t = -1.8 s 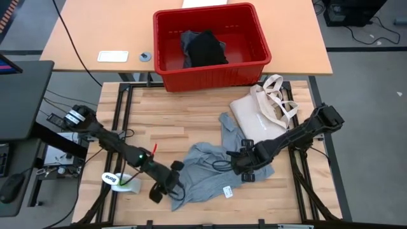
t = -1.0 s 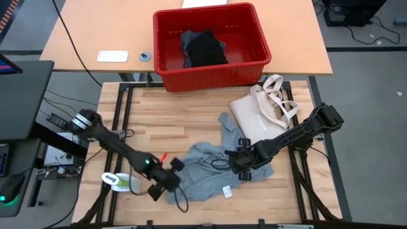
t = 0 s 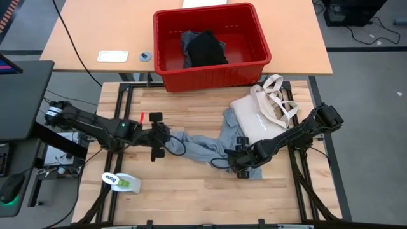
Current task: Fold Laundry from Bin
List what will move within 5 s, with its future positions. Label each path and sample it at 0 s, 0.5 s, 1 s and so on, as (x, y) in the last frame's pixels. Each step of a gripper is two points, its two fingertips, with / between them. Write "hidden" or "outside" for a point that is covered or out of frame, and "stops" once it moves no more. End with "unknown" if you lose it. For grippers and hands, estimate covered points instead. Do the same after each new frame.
robot's left gripper: (171, 128)/(171, 136) (185, 153)/(183, 162) (190, 153)/(189, 159) (190, 162)/(190, 163) (189, 162)/(188, 163) (194, 157)/(192, 164) (197, 154)/(195, 162) (194, 156)/(194, 156) (194, 155)/(192, 165) (192, 150)/(191, 158) (191, 155)/(191, 158)
robot's right gripper: (234, 162)/(235, 154) (233, 157)/(234, 149) (232, 158)/(233, 150) (235, 163)/(235, 155) (232, 166)/(232, 157) (228, 167)/(228, 159) (228, 167)/(228, 158) (222, 165)/(222, 156) stops

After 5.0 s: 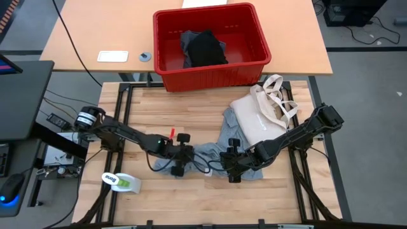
gray-blue t-shirt: (214, 154) (210, 153) (209, 152) (209, 152) (209, 151) (212, 149) (215, 148) (216, 148) (214, 148) (209, 146) (200, 127)
robot's left gripper: (191, 155)/(191, 158) (189, 147)/(189, 147) (186, 141)/(186, 142) (186, 141)/(186, 142) (188, 144)/(187, 148) (193, 154)/(192, 163) (198, 151)/(199, 160) (192, 151)/(193, 159) (184, 149)/(184, 150) (174, 125)/(174, 125) (153, 99)/(153, 99)
robot's right gripper: (223, 165)/(223, 157) (215, 166)/(215, 157) (222, 163)/(222, 154) (227, 156)/(228, 150) (244, 152)/(244, 152) (254, 135)/(254, 134) (252, 132)/(252, 132) (251, 131)/(251, 131) (250, 134)/(250, 133) (249, 134)/(249, 133) (241, 124)/(241, 124)

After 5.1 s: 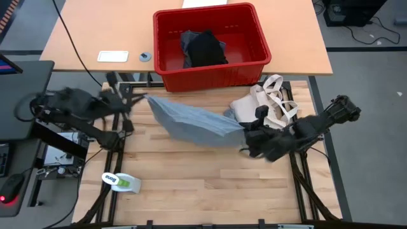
gray-blue t-shirt: (198, 123) (188, 110) (188, 107) (194, 81) (192, 55) (188, 81) (194, 127) (196, 141) (194, 149) stops
robot's left gripper: (149, 95)/(149, 95) (121, 75)/(121, 75) (122, 54)/(122, 54) (133, 18)/(133, 19) outside (130, 60)/(130, 60) (140, 127)/(140, 128) (162, 173)/(162, 173) (160, 206)/(160, 207) (178, 194)/(177, 196) (173, 190)/(169, 197)
robot's right gripper: (238, 125)/(238, 124) (254, 111)/(254, 111) (244, 87)/(244, 86) (251, 37)/(252, 36) (263, 9)/(263, 8) (239, 80)/(239, 79) (246, 151)/(245, 151) (249, 174)/(249, 173) (248, 187)/(247, 182) (241, 182)/(240, 176) (244, 167)/(244, 162)

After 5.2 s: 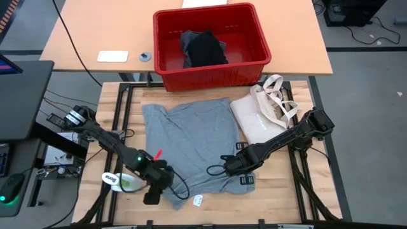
robot's left gripper: (163, 186)/(162, 193) (151, 185)/(151, 191) (182, 171)/(180, 178) (181, 169)/(179, 176) (174, 165)/(173, 172) (176, 166)/(176, 171) (171, 170)/(171, 170) (168, 179)/(168, 180) (167, 171)/(167, 178) (169, 175)/(169, 175) (141, 192)/(141, 192)

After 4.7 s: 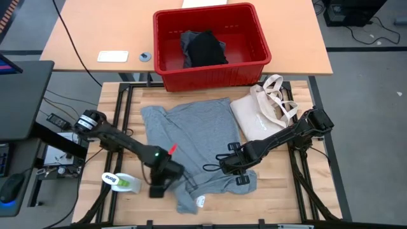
gray-blue t-shirt: (196, 151) (191, 155) (190, 155) (190, 156) (191, 163) (192, 165) (193, 165) (197, 163) stops
robot's left gripper: (156, 188)/(156, 188) (138, 195)/(138, 195) (133, 188)/(133, 188) (144, 177)/(144, 178) (143, 178)/(143, 179) (142, 180)/(142, 180) (162, 170)/(162, 171) (176, 164)/(176, 164) (182, 158)/(182, 159) (175, 159)/(174, 160) (156, 155)/(154, 166)
robot's right gripper: (234, 170)/(232, 165) (235, 170)/(234, 165) (233, 173)/(232, 168) (216, 187)/(214, 182) (227, 214)/(226, 210) (203, 197)/(203, 193) (187, 192)/(187, 186) (185, 183)/(188, 170) (185, 172)/(189, 163) (191, 174)/(192, 174) (201, 175)/(202, 175)

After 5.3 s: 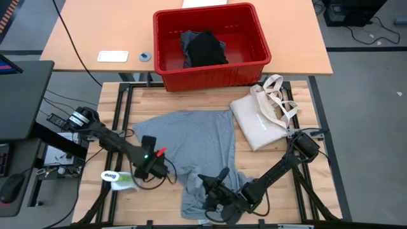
gray-blue t-shirt: (196, 162) (196, 162) (196, 162) (197, 162) (199, 162) (199, 160) (193, 158) (186, 156) (190, 159) (190, 156) (190, 153)
robot's left gripper: (147, 150)/(145, 159) (150, 144)/(148, 151) (142, 135)/(139, 142) (143, 139)/(143, 139) (148, 131)/(148, 131) (149, 109)/(149, 109) (135, 89)/(135, 89) (135, 91)/(135, 91) (155, 98)/(155, 98) (163, 94)/(163, 94) (174, 85)/(173, 85)
robot's right gripper: (198, 175)/(198, 174) (195, 175)/(195, 174) (195, 176)/(195, 176) (195, 176)/(195, 175) (200, 182)/(200, 182) (209, 208)/(209, 208) (198, 221)/(198, 220) (202, 220)/(202, 219) (217, 190)/(217, 189) (230, 174)/(231, 173) (234, 170)/(235, 169)

